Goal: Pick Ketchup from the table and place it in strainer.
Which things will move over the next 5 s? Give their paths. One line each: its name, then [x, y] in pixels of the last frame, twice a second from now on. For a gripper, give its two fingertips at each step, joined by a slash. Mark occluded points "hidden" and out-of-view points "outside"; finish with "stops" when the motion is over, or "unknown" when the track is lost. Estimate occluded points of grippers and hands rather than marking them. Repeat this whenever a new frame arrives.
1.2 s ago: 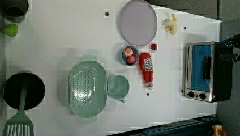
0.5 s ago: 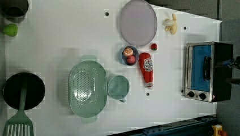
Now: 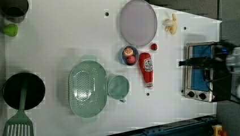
red ketchup bottle: [147, 68] [147, 68] [147, 68] [146, 69] [147, 69] [163, 66] [166, 70] [132, 82] [97, 95] [90, 89] [86, 86]
robot gripper: [179, 63]/[192, 67] [161, 66]/[173, 67] [149, 68]/[161, 68] [142, 70]/[152, 70] [141, 70]/[151, 70] [156, 68]/[166, 68] [157, 71]/[168, 71] [123, 83]/[134, 83] [89, 94]/[99, 95] [85, 85]/[96, 86] [104, 73]/[116, 76]

